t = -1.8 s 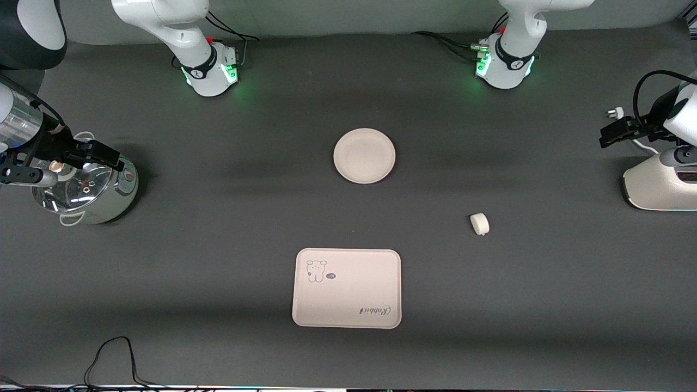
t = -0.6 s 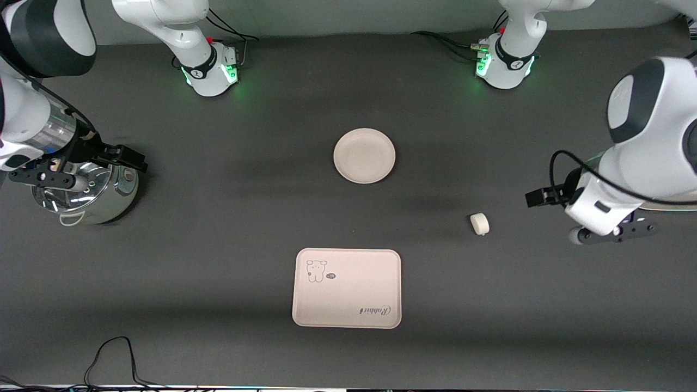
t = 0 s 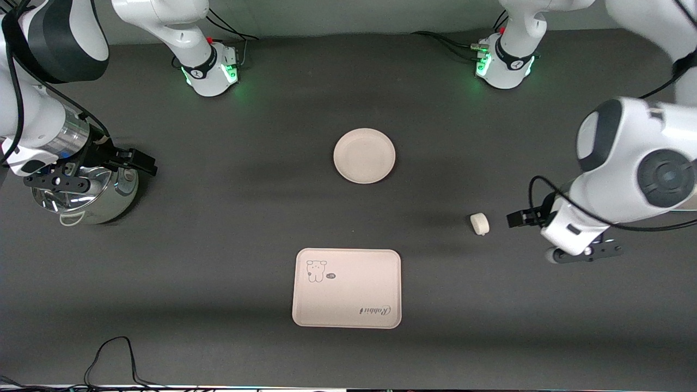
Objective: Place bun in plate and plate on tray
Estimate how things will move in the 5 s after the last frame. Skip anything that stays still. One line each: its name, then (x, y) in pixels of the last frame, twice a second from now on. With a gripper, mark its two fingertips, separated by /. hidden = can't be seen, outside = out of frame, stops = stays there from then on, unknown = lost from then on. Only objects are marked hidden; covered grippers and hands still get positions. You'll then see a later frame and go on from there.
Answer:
robot's left gripper: (514, 223)/(553, 217) (486, 225)/(517, 219) (473, 225)/(502, 217) (467, 226)/(494, 217) (464, 225)/(490, 217) (465, 224)/(489, 217) (471, 223)/(483, 219) (473, 223)/(484, 220) (477, 221)/(487, 218) (484, 203)/(495, 200) (439, 169)/(453, 166)
robot's right gripper: (119, 168)/(154, 172) (119, 168)/(154, 172) (119, 168)/(154, 172) (118, 168)/(153, 172) (116, 171)/(150, 175) (132, 177)/(164, 181) (147, 185)/(179, 188) stops

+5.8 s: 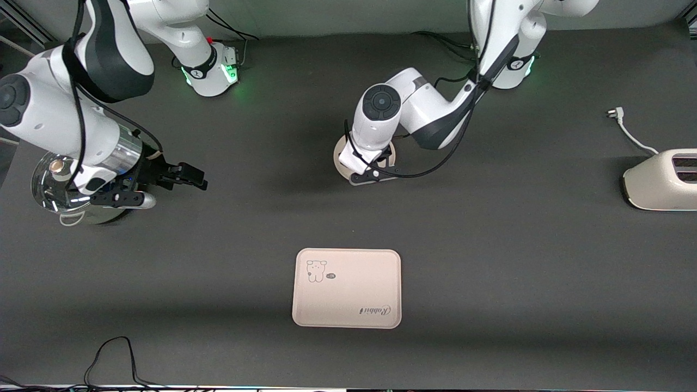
robot's left gripper: (356, 167)/(367, 165) (354, 152)/(365, 151) (354, 144)/(366, 143) (349, 148)/(375, 144) (391, 176)/(423, 169) (534, 202)/(572, 196) (584, 185)/(627, 177) (587, 185)/(630, 177) (596, 168)/(641, 158) (592, 167)/(635, 157) (572, 179)/(614, 172)
robot's right gripper: (173, 186)/(204, 186) (181, 189)/(212, 189) (184, 189)/(215, 188) (185, 189)/(216, 188) (192, 190)/(223, 189) (241, 190)/(273, 188) (294, 177)/(322, 176) (316, 164)/(343, 162) (319, 159)/(345, 158) (321, 160)/(344, 159) (334, 161)/(340, 161)

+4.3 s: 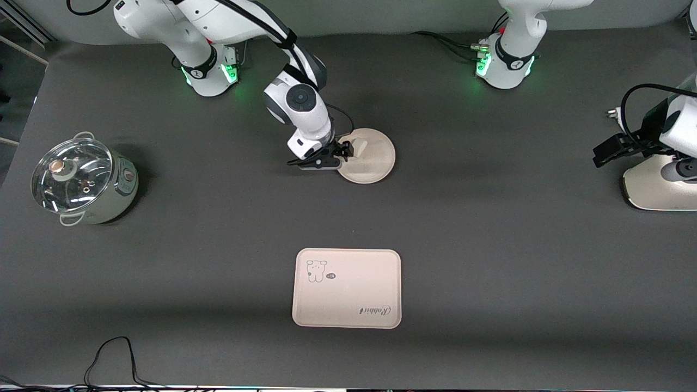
small white bun: (358, 147) (358, 147) (366, 156) (355, 184) (346, 227) (345, 261) (352, 273) stops
round beige plate: (364, 156) (364, 156) (370, 166) (358, 196) (347, 240) (346, 277) (351, 292) stops
robot's left gripper: (599, 163)/(643, 153) (576, 177)/(618, 169) (572, 180)/(614, 172) (572, 180)/(614, 173) (571, 180)/(613, 173) (568, 181)/(610, 175) (567, 182)/(609, 175) (567, 182)/(609, 175) (566, 182)/(608, 175) (562, 182)/(603, 175) (560, 180)/(602, 173)
robot's right gripper: (319, 160)/(345, 159) (327, 160)/(343, 160) (340, 165)/(343, 165) (330, 183)/(332, 183) (302, 233)/(304, 234) (312, 281)/(313, 281) (316, 288)/(319, 289) (294, 293)/(319, 297) (210, 273)/(245, 275) (91, 199)/(127, 202) (68, 156)/(105, 160)

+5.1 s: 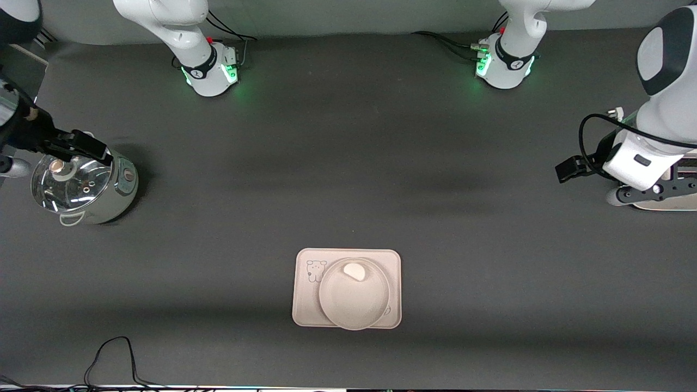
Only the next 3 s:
robot's left gripper: (562, 179)/(604, 172) (576, 171)/(619, 163) (577, 171)/(621, 164) (596, 172)/(642, 165) stops
robot's right gripper: (73, 158)/(110, 162) (88, 158)/(124, 161) stops

